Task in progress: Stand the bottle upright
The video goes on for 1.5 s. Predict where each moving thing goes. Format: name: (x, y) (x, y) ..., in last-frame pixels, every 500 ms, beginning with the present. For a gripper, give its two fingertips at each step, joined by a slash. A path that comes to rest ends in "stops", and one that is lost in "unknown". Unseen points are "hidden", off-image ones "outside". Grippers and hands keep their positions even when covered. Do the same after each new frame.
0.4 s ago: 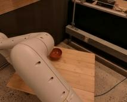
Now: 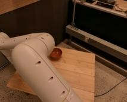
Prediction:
robot's right gripper: (19, 71)/(30, 63) (20, 70)/(30, 62) (17, 68)/(29, 60) (17, 61)/(30, 55)

